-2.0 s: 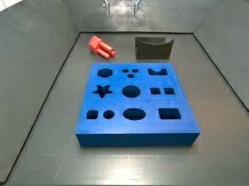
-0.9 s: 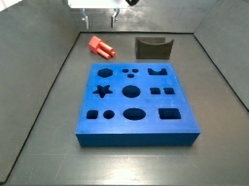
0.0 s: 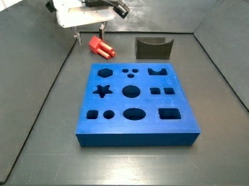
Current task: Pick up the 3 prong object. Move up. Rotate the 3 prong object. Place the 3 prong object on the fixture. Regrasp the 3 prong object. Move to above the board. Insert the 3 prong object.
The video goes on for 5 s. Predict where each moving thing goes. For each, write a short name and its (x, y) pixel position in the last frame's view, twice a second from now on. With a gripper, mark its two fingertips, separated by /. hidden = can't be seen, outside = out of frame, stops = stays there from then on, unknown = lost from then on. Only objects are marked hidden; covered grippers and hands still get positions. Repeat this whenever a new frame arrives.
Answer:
red three-prong object: (101, 47) (101, 48) (99, 50) (99, 50) (99, 50) (98, 41) (97, 32) (108, 30) (107, 31) (102, 32) (99, 32)
gripper: (101, 40)/(82, 45) (103, 46)/(85, 53) (98, 49)/(90, 52) (97, 49)/(89, 52) (98, 48)/(90, 51) (96, 41)/(88, 44) (96, 33)/(88, 36) (107, 31)/(99, 34) (108, 32)/(99, 34) stops

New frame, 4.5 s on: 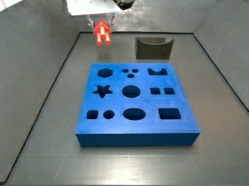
red three-prong object: (102, 32) (99, 32) (95, 33) (91, 31) (89, 31) (91, 29) (93, 28) (96, 27) (99, 26) (100, 28) (101, 29)
gripper: (108, 33)/(99, 34) (108, 33)/(99, 33) (107, 34)/(100, 32) (106, 34)/(101, 32) (105, 35)/(103, 31) (103, 35)/(104, 31) (101, 35)/(106, 31) (100, 35)/(107, 32) (99, 34)/(108, 32) (99, 34)/(108, 32) (98, 35)/(108, 34)

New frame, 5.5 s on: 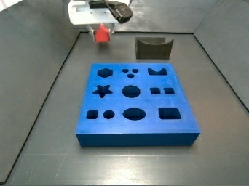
red three-prong object: (102, 33) (103, 38) stops
gripper: (99, 42)/(108, 41) (95, 47)/(113, 46) (94, 40)/(115, 39) (93, 31)/(115, 30) (92, 30)/(114, 26) (94, 32)/(112, 26) (96, 33)/(110, 26) (99, 34)/(106, 25) (103, 33)/(103, 26) (107, 33)/(99, 26) (110, 32)/(96, 27)

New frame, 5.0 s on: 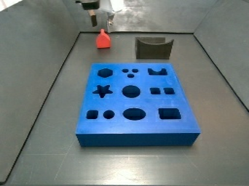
red three-prong object: (103, 39) (103, 39) (103, 39) (103, 39) (103, 39) (103, 39) (103, 39) (103, 37) (102, 28) (101, 20) (101, 12)
gripper: (110, 32)/(96, 27) (113, 30)/(94, 28) (114, 29)/(92, 30) (113, 32)/(92, 33) (113, 39)/(93, 40) (114, 45)/(93, 45) (114, 47)/(94, 47) (109, 45)/(100, 45) (108, 36)/(99, 36) (108, 29)/(98, 30) (108, 20)/(98, 21)

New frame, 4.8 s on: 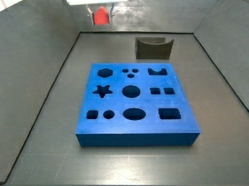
red three-prong object: (101, 16) (100, 7) hidden (105, 0) (115, 0) (126, 0) (136, 0) (143, 0) (150, 2) (153, 12) (154, 26)
gripper: (108, 24)/(98, 24) (108, 14)/(97, 15) (107, 3)/(96, 4) (112, 1)/(100, 2) (123, 5)/(111, 6) (134, 8)/(122, 9) (144, 6)/(132, 8) (152, 5)/(140, 6) (160, 5)/(148, 5) (163, 12)/(151, 13) (161, 33)/(151, 32)

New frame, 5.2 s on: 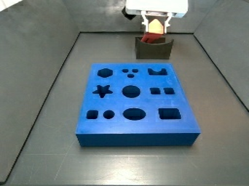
red three-prong object: (154, 32) (154, 35) (154, 38) stops
gripper: (162, 35)/(151, 34) (163, 35)/(152, 34) (172, 26)/(147, 26) (176, 6)/(149, 6) (180, 1)/outside (179, 2)/outside (177, 2)/outside outside outside outside (169, 6)/(144, 5)

